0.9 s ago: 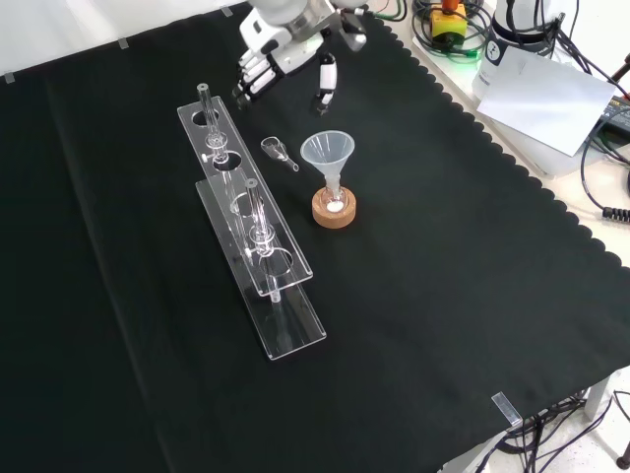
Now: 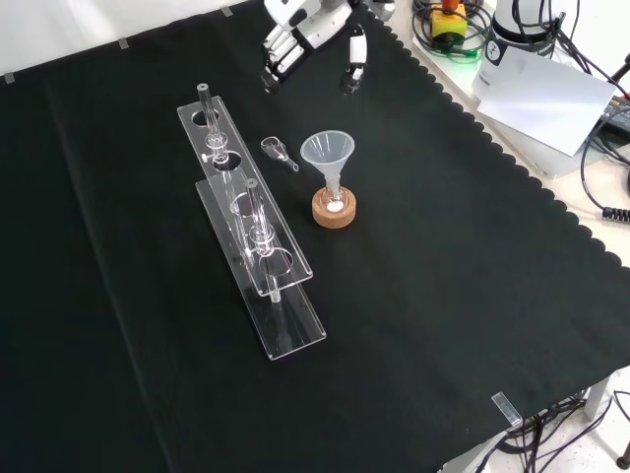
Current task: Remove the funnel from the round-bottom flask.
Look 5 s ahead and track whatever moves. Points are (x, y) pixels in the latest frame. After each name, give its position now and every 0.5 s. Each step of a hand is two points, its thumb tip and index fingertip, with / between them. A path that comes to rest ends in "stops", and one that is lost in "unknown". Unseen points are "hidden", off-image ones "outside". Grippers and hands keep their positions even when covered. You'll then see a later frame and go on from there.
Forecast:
translucent plastic funnel: (329, 156) (329, 156) (329, 156) (329, 156) (329, 156) (329, 156) (329, 156) (329, 156) (335, 152) (342, 150) (349, 144)
white five-fingered robot hand: (348, 90)/(271, 89) (368, 90)/(286, 95) (385, 107)/(296, 119) (392, 128)/(304, 145) (387, 136)/(297, 154) (381, 147)/(291, 164) (375, 153)/(287, 169) (372, 155)/(288, 170) (370, 153)/(302, 165) (377, 152)/(312, 164) (385, 146)/(321, 160)

